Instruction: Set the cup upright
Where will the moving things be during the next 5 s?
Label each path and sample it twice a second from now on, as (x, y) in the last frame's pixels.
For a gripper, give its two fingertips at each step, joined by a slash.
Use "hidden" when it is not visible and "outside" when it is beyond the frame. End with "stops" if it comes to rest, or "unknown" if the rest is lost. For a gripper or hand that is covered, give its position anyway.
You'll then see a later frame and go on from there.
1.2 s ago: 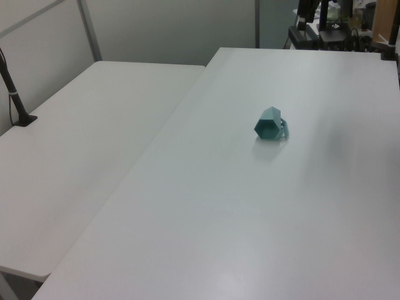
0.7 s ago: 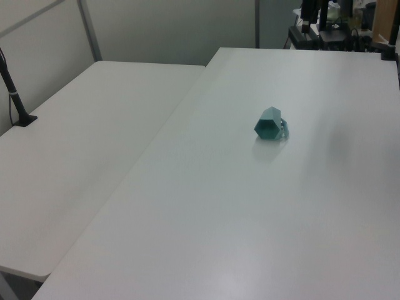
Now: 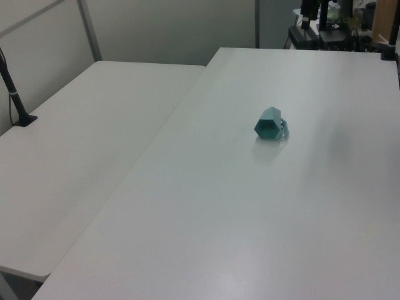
teal hexagonal cup: (271, 124) (271, 124) (271, 124) (271, 124) (271, 124) (271, 124) (271, 123) (269, 119) (269, 114) (272, 109) (278, 115)
gripper: (313, 20)/(305, 28) (304, 30)/(295, 43) (280, 63)/(275, 88) (268, 95)/(268, 123) (268, 105)/(268, 133) (271, 98)/(267, 124) (271, 107)/(270, 114) (270, 108)/(270, 110) (270, 91)/(270, 93) (273, 94)/(273, 95) (284, 100)/(283, 100)

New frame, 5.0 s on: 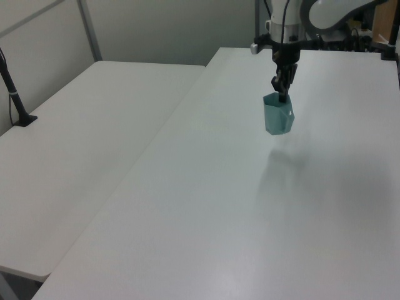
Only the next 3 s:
teal hexagonal cup: (278, 114) (278, 128) (279, 132) (278, 136) stops
gripper: (283, 99)/(282, 100) (283, 114)/(282, 114) (284, 118)/(283, 118) (284, 122)/(283, 123) (286, 111)/(277, 120) (280, 78)/(267, 87) (303, 35)/(294, 43)

